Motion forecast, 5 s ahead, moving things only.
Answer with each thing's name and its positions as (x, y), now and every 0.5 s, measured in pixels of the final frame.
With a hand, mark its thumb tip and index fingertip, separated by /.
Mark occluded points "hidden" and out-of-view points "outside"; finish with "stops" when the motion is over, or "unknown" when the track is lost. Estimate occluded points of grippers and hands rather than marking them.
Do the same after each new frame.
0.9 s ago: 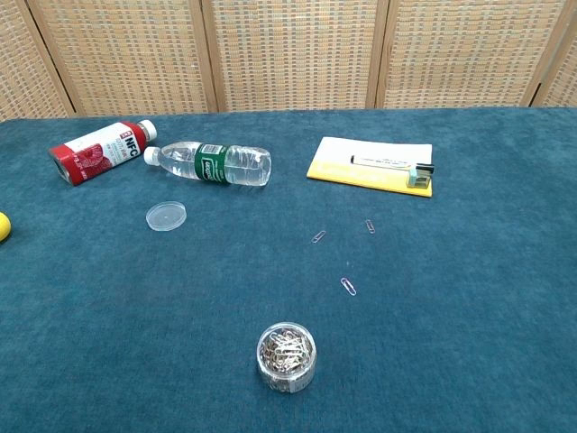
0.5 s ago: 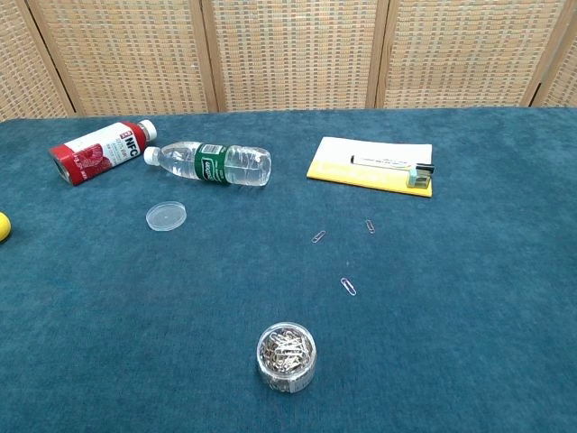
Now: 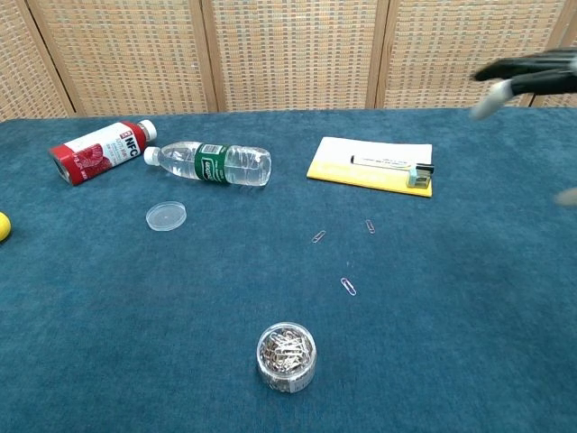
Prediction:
pink paper clip: (318, 236) (318, 236) (318, 236) (318, 236) (318, 236) (319, 237) (323, 242) (320, 235) (308, 247) (285, 320) (283, 340)
five-fingered robot hand: (556, 198)/(474, 115) (343, 221)/(298, 184) (327, 237)/(299, 216) (332, 240)/(314, 226) (330, 239)/(318, 229) (329, 242)/(320, 233) (328, 243)/(325, 238) (325, 235)/(323, 232) (314, 246)/(311, 242) (291, 317)/(287, 314) (288, 336)/(284, 334)

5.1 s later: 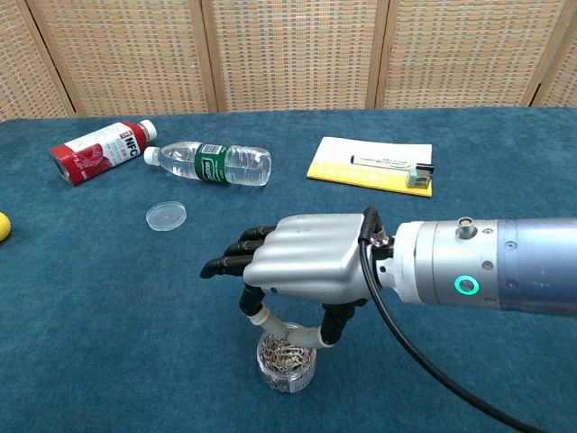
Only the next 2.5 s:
five-fingered robot hand: (288, 336)/(285, 335) (286, 340)/(282, 341) (289, 335)/(263, 331) (402, 241)/(355, 200) (536, 184)/(469, 96) outside

